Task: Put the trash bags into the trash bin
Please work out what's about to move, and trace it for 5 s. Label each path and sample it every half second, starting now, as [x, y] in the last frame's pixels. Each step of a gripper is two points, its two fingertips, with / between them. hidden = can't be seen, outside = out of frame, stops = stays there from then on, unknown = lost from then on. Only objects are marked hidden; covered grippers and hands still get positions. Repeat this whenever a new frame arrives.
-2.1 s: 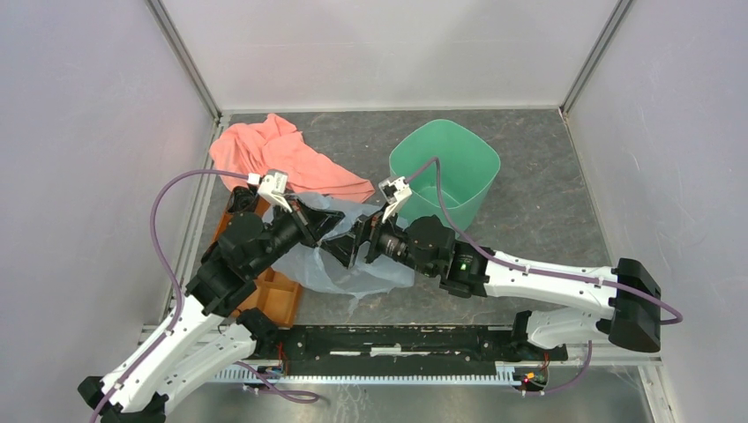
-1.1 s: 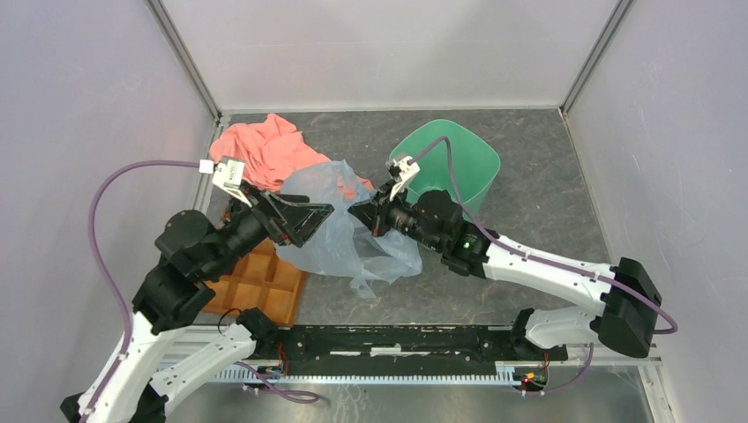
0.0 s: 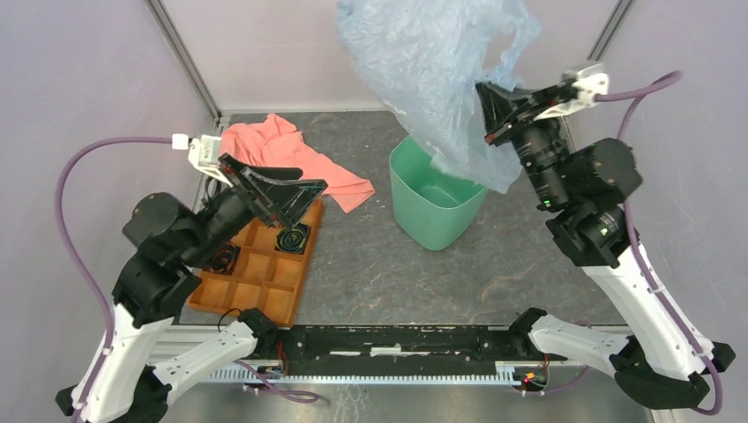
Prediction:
translucent blue plastic bag: [435, 76] [418, 108] [449, 133] [454, 153] [453, 171] [453, 176] [448, 175] [438, 174] [430, 177] [440, 180] [442, 179]
green trash bin: [443, 181] [443, 181] [443, 181] [443, 181] [442, 182] [422, 189] [411, 195] [406, 199] stops
robot's left gripper: [305, 169]/[328, 179] [307, 144]/[340, 146] [339, 111]/[373, 112] [388, 118]/[418, 122] [418, 155]/[444, 164] [415, 188]/[441, 197] [420, 213]/[444, 219] [384, 169]/[417, 177] [337, 150]/[369, 152] [410, 182]/[423, 186] [391, 167]/[413, 171]
robot's right gripper: [480, 78]/[480, 78] [455, 113]/[455, 113] [496, 116]/[496, 116] [467, 127]/[467, 127] [458, 134]/[458, 134] [460, 139]/[460, 139] [430, 161]/[430, 161] [439, 143]/[439, 143] [441, 139]/[441, 139] [429, 138]/[429, 138] [419, 138]/[419, 138]

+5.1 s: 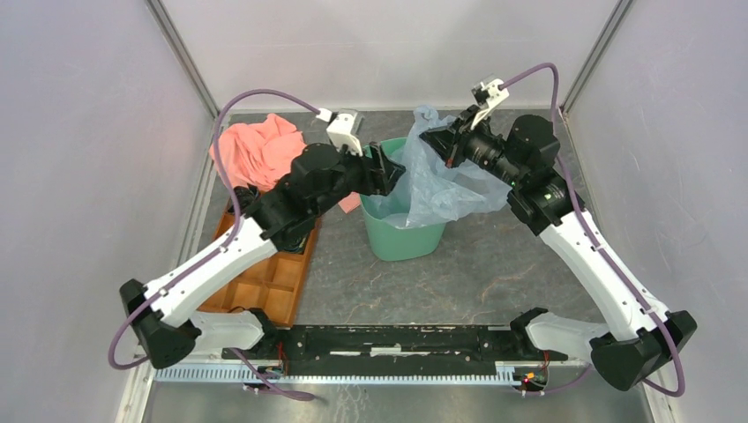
translucent blue plastic bag: [442, 178] [441, 174] [440, 171] [436, 170] [435, 173] [435, 174] [433, 173] [426, 170] [417, 166] [407, 166] [397, 168]
robot's left gripper: [380, 162]/[404, 167] [399, 153]/[423, 164] [430, 157]/[449, 170] [434, 151]/[447, 159] [427, 161]/[442, 170] [426, 162]/[441, 172] [441, 161]/[443, 162] [402, 164]/[402, 164] [386, 167]/[386, 167] [379, 171]/[379, 171] [383, 173]/[383, 173]
robot's right gripper: [423, 131]/[423, 131] [420, 127]/[420, 127] [413, 121]/[413, 121] [414, 118]/[414, 118] [413, 122]/[413, 122] [412, 123]/[412, 123] [409, 126]/[415, 124] [415, 141]/[446, 124] [464, 149]/[504, 132] [485, 150]/[520, 146] [395, 184]/[403, 176]

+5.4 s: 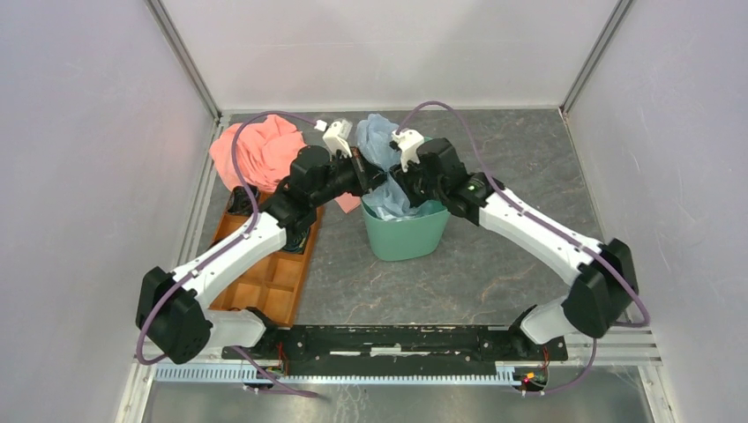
translucent blue plastic bag: [389, 169] [383, 177] [385, 182] [390, 183] [391, 185] [390, 186] [389, 186] [391, 189] [391, 196] [389, 194] [394, 191]
robot's left gripper: [391, 174]/[391, 174] [360, 173]/[381, 174] [344, 147]/[373, 150] [366, 127]/[393, 131] [371, 136]/[373, 136] [363, 137]/[363, 137] [351, 153]/[351, 153] [342, 174]/[342, 174] [342, 186]/[342, 186] [341, 187]/[341, 187] [332, 193]/[332, 193]
robot's right gripper: [392, 196]/[401, 189] [397, 213]/[408, 207] [395, 199]/[416, 188] [394, 172]/[424, 145] [379, 186]/[401, 155] [360, 175]/[377, 150] [390, 171]/[400, 162] [381, 168]/[405, 149] [366, 165]/[389, 143] [384, 158]/[387, 155] [473, 144]/[473, 144]

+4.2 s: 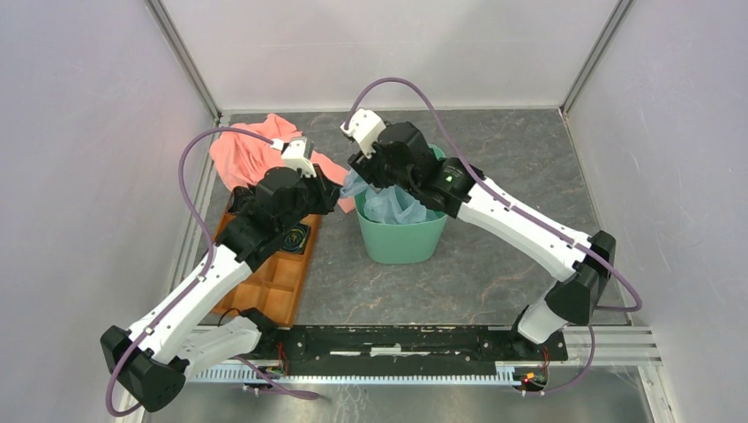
translucent blue plastic bag: [389, 196] [388, 193] [398, 191] [403, 188] [406, 186] [406, 188] [407, 185] [406, 186] [409, 194] [408, 202] [406, 208]
robot's left gripper: [342, 186]/[342, 186] [337, 189]/[337, 189] [332, 200]/[332, 200] [337, 207]/[337, 207] [342, 218]/[342, 218] [347, 222]/[347, 222] [352, 227]/[352, 227] [343, 226]/[343, 226] [324, 223]/[324, 223] [323, 230]/[323, 230] [325, 245]/[325, 245]
robot's right gripper: [367, 169]/[385, 149] [419, 154]/[419, 154] [472, 153]/[472, 153] [458, 124]/[458, 124] [446, 102]/[447, 102] [442, 146]/[482, 135] [446, 175]/[474, 174] [454, 169]/[454, 169] [469, 201]/[469, 201] [468, 222]/[468, 222] [461, 236]/[461, 236]

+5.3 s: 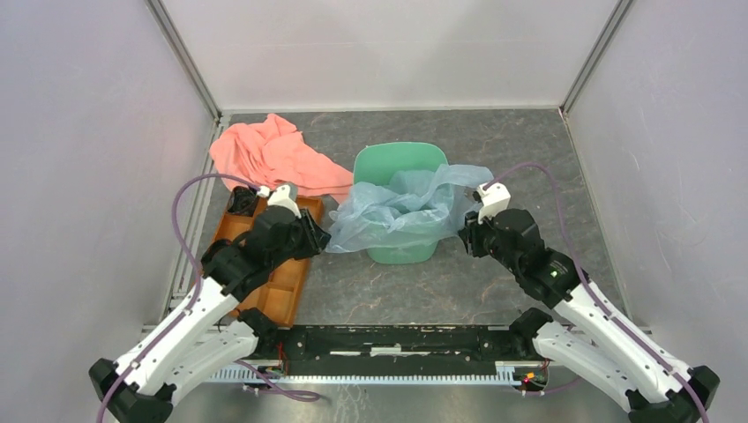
translucent blue plastic bag: [404, 211] [407, 213] [406, 213] [407, 210] [407, 206] [407, 205] [406, 204] [405, 195] [403, 183] stops
robot's left gripper: [320, 238]/[329, 236] [296, 205]/[327, 209] [336, 192]/[367, 206] [344, 187]/[365, 197] [337, 175]/[368, 187] [344, 173]/[371, 183] [351, 172]/[360, 175] [337, 153]/[337, 153] [335, 136]/[335, 136] [337, 181]/[337, 181] [305, 185]/[331, 179]
robot's right gripper: [460, 231]/[469, 227] [480, 221]/[517, 205] [458, 185]/[493, 160] [463, 179]/[490, 162] [468, 161]/[477, 157] [469, 162]/[489, 153] [453, 178]/[486, 155] [458, 150]/[460, 148] [458, 139]/[459, 138] [453, 162]/[456, 161] [469, 164]/[504, 157]

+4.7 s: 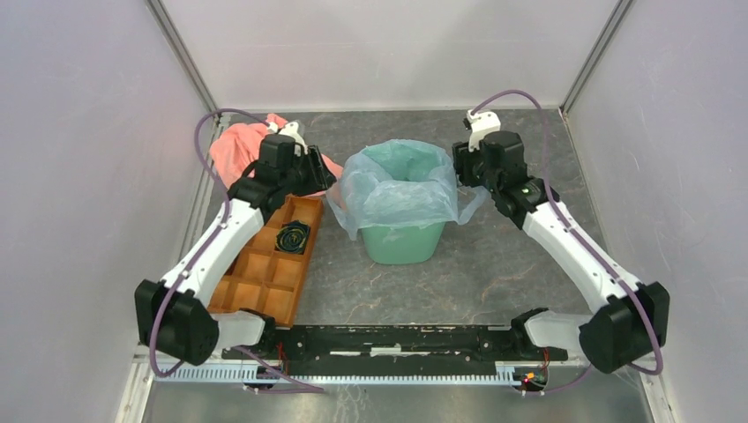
robot's left gripper: [320, 182]/[335, 179] [308, 200]/[336, 194] [343, 231]/[345, 230] [362, 243]/[363, 243] [354, 244]/[356, 244] stops
robot's right gripper: [456, 166]/[476, 160] [462, 180]/[497, 174] [456, 222]/[468, 221] [448, 225]/[460, 223] [470, 204]/[505, 200] [465, 142]/[503, 130] [436, 161]/[469, 148] [390, 204]/[400, 196] [388, 229]/[399, 218] [379, 210]/[400, 192] [404, 177]/[410, 173]

